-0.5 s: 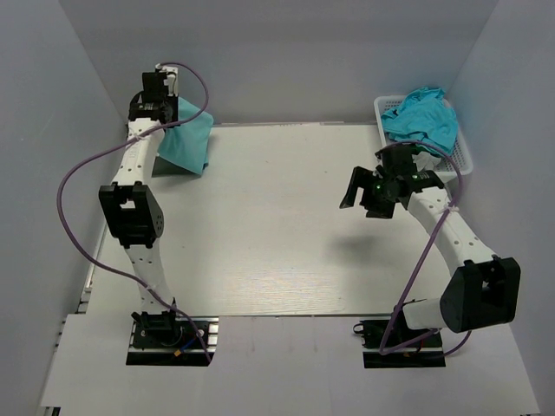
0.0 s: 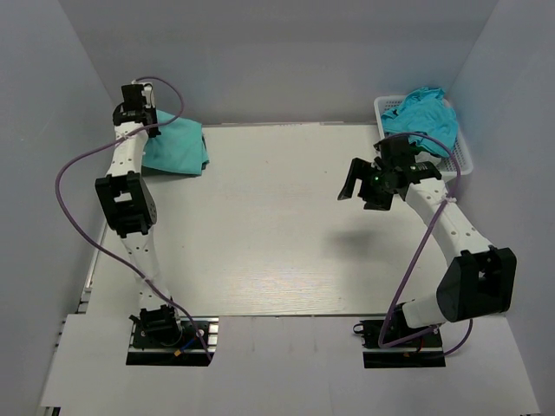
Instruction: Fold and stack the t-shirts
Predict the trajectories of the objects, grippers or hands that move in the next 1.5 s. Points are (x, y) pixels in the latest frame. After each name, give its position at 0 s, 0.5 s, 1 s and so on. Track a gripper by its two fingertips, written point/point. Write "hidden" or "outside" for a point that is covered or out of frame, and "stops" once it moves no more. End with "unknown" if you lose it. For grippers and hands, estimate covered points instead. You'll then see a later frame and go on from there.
robot's left gripper: (150, 133)/(150, 133) (126, 130)/(152, 126) (186, 159)/(213, 153) (186, 191)/(216, 186)
robot's right gripper: (340, 197)/(364, 206) (338, 196)/(361, 205) (344, 213)/(367, 221) (352, 223)/(376, 229)

